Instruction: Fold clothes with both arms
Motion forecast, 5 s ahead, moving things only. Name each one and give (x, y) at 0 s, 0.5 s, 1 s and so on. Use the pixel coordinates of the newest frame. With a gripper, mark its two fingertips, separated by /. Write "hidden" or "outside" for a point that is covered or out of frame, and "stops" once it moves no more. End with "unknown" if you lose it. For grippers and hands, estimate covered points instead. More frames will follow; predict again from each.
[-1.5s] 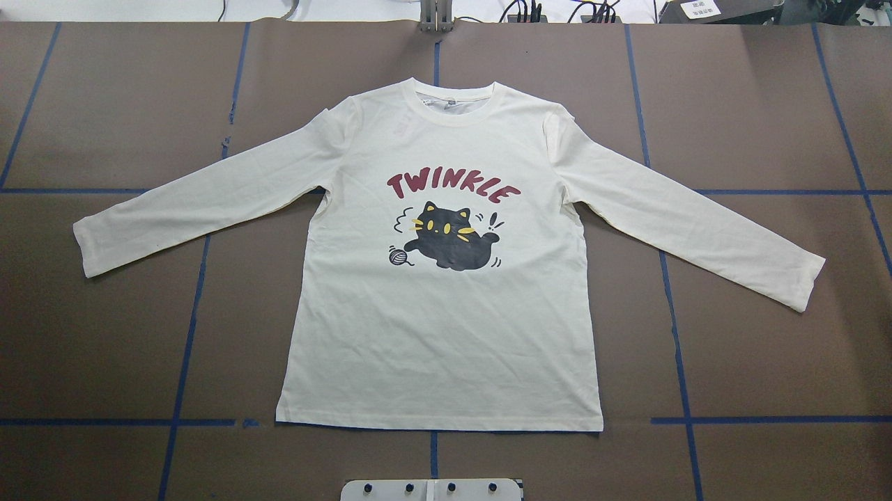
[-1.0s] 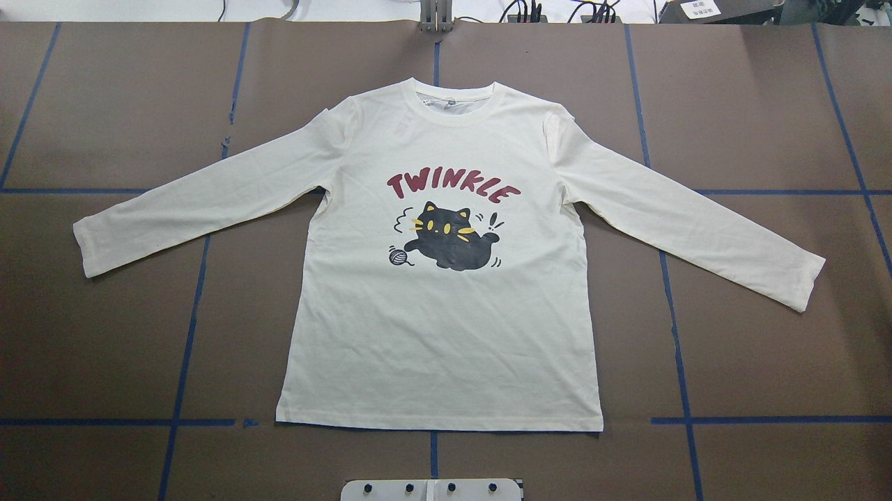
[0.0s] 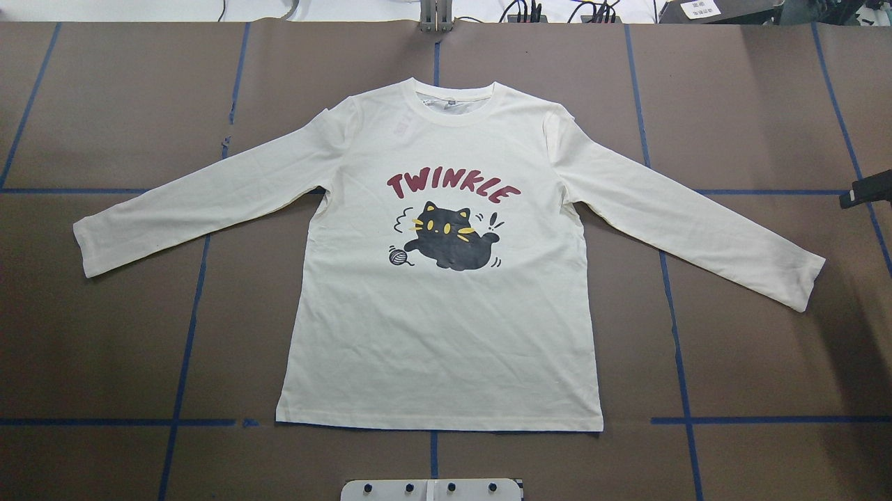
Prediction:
white long-sleeve shirt: (445, 253) (445, 253) (445, 253) (445, 253) (445, 253) (445, 253) (443, 253) (436, 252) (427, 254) (417, 257) (414, 257)
robot's right gripper: (843, 203)/(890, 205) (810, 241)/(857, 241) (797, 263)/(844, 262) (788, 279)/(836, 276) (790, 282)/(831, 280) (802, 279)/(806, 279) (787, 266)/(788, 266) (699, 197)/(700, 197) (530, 102)/(531, 103) (402, 178)/(404, 178) (357, 192)/(358, 192)

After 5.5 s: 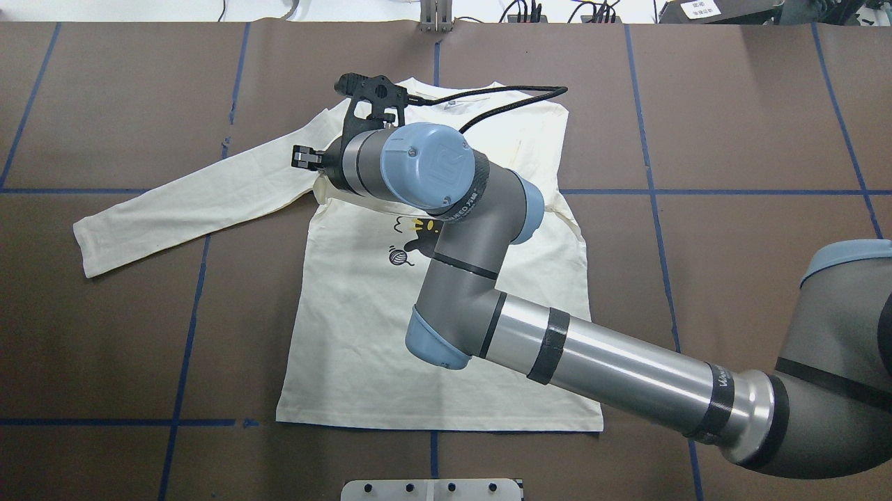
robot's left gripper: outside outside outside outside outside (35, 183)/(87, 177) (57, 230)/(109, 220) (45, 241)/(98, 231) (51, 245)/(101, 236) (68, 246)/(100, 240) (84, 241)/(97, 239)
robot's right gripper: (319, 165)/(321, 165) (307, 161)/(308, 162) (309, 165)/(311, 166) (279, 167)/(325, 179) (335, 151)/(390, 170) (501, 136)/(557, 146) (605, 147)/(661, 150) (622, 152)/(677, 153) stops

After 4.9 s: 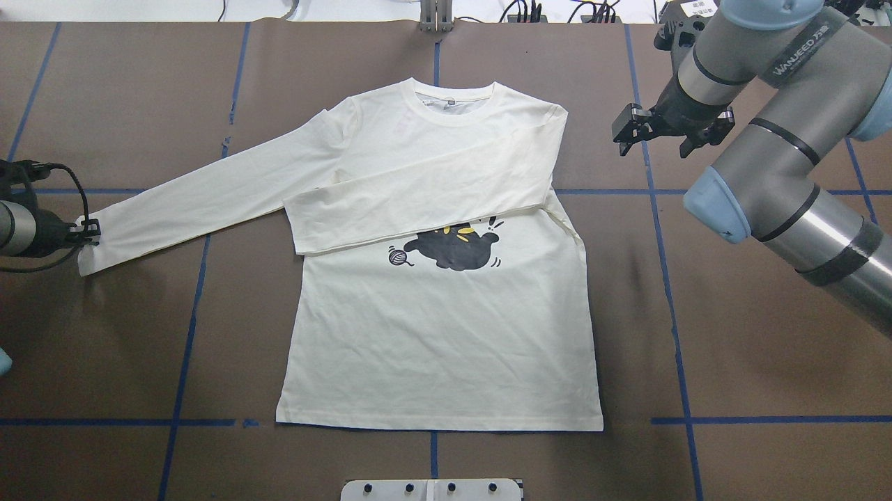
white long-sleeve shirt: (413, 257) (419, 258) (425, 258) (432, 259) (440, 264) stops
robot's left gripper: (81, 242)/(98, 239) (112, 226)/(113, 226) (195, 168)/(196, 168) (296, 109)/(297, 109) (454, 120)/(456, 119) (563, 158)/(565, 157) (581, 220)/(600, 211) (553, 220)/(608, 202) (455, 200)/(510, 192) (329, 203)/(385, 209) (285, 216)/(342, 226)
robot's right gripper: (623, 152)/(678, 154) (632, 148)/(688, 150) (679, 163)/(732, 167) (737, 175)/(791, 179) (751, 178)/(805, 182) (753, 179)/(807, 184) (751, 178)/(806, 182) (737, 177)/(790, 183) (683, 223)/(739, 233) (623, 296)/(676, 311) (581, 376)/(635, 392)

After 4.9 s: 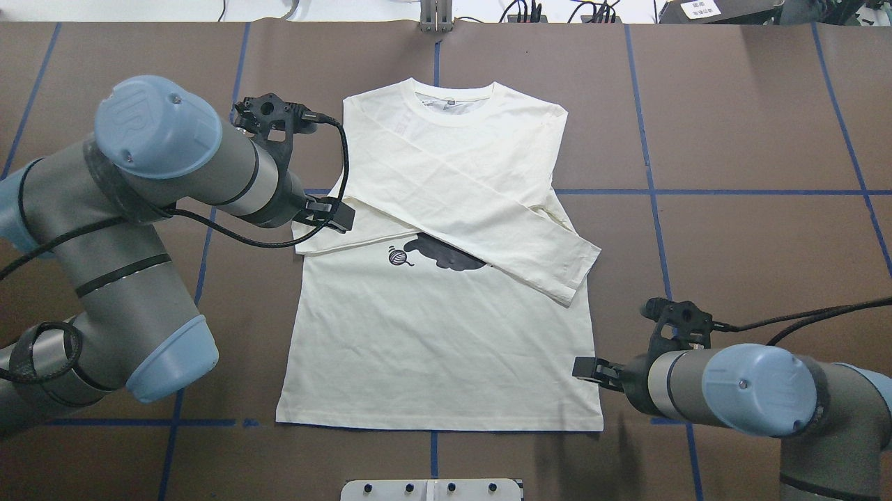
robot's left gripper: (286, 216)/(343, 226) (284, 218)/(341, 228) (285, 218)/(341, 228) (287, 218)/(344, 228) (288, 218)/(344, 228) (287, 224)/(343, 233) (287, 308)/(340, 304) (272, 386)/(322, 378) (263, 404)/(312, 395) (263, 405)/(309, 397) (270, 407)/(297, 402)
robot's right gripper: (583, 369)/(637, 386) (577, 398)/(631, 413) (562, 407)/(615, 420) (567, 409)/(615, 421) (581, 412)/(601, 417) (588, 405)/(590, 406) (583, 391)/(584, 391) (582, 384)/(584, 385) stops

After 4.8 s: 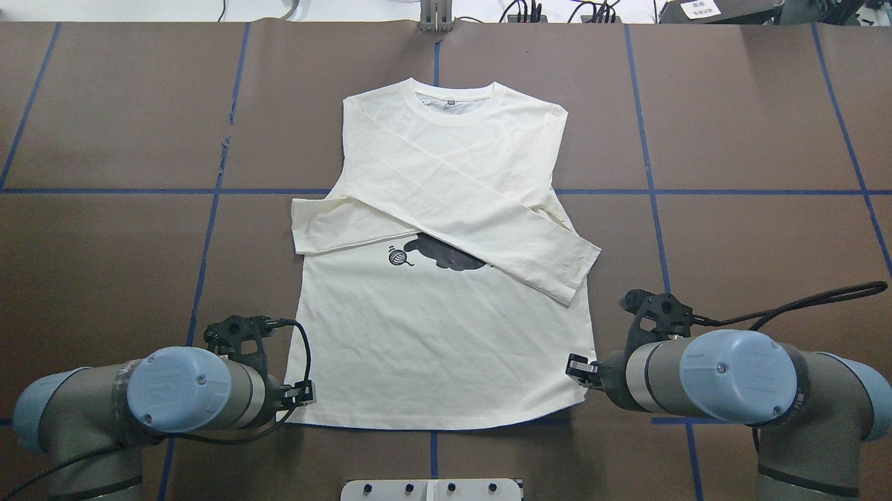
white long-sleeve shirt: (442, 266) (441, 267) (440, 268) (438, 280) (447, 329) (454, 353) (454, 323) (455, 299) (455, 276) (456, 253) (456, 239)
robot's left gripper: (264, 406)/(305, 398) (276, 410)/(294, 407) (286, 411)/(287, 411) (285, 425)/(286, 425) (283, 467)/(285, 467) outside (302, 421)/(304, 421) (293, 311)/(294, 311) (293, 268)/(295, 268) (305, 190)/(306, 190) (303, 171)/(305, 170)
robot's right gripper: (583, 379)/(585, 380) (584, 378)/(585, 379) (585, 376)/(586, 377) (592, 387)/(594, 388) (621, 476)/(622, 476) outside (615, 393)/(616, 394) (597, 298)/(598, 299) (621, 239)/(622, 239) (605, 174)/(606, 174) (612, 159)/(614, 159)

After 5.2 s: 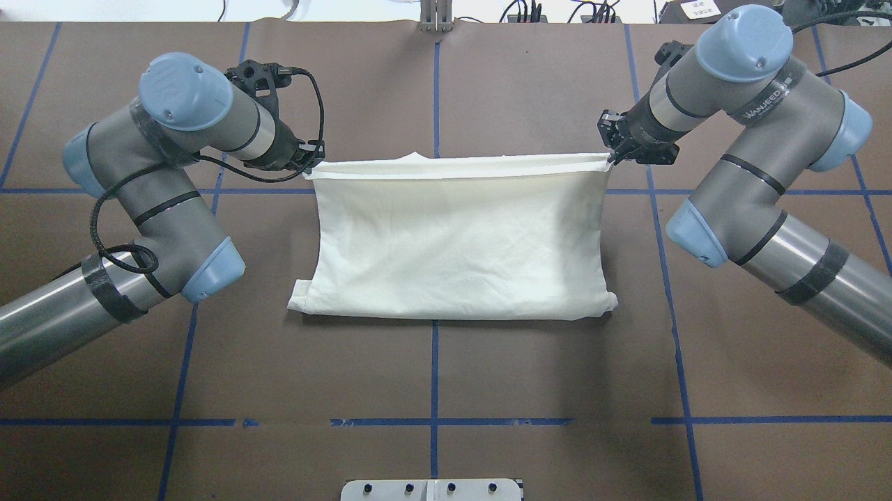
white long-sleeve shirt: (456, 239) (457, 241) (457, 242) (457, 242) (457, 242) (457, 242) (457, 242) (457, 242) (473, 252) (536, 312) (551, 339)
robot's left gripper: (307, 169)/(308, 168) (322, 165)/(324, 165) (321, 168)/(331, 166) (297, 168)/(347, 162) (278, 176)/(330, 169) (277, 172)/(331, 165) (283, 169)/(337, 162) (283, 168)/(338, 162) (285, 169)/(339, 163) (295, 185)/(351, 177) (308, 209)/(363, 200)
robot's right gripper: (611, 159)/(612, 160) (602, 164)/(603, 164) (592, 166)/(608, 173) (579, 178)/(624, 198) (588, 247)/(636, 264) (578, 292)/(626, 311) (576, 298)/(624, 317) (593, 303)/(605, 308) (617, 319)/(619, 320) (661, 426)/(663, 427) (641, 499)/outside

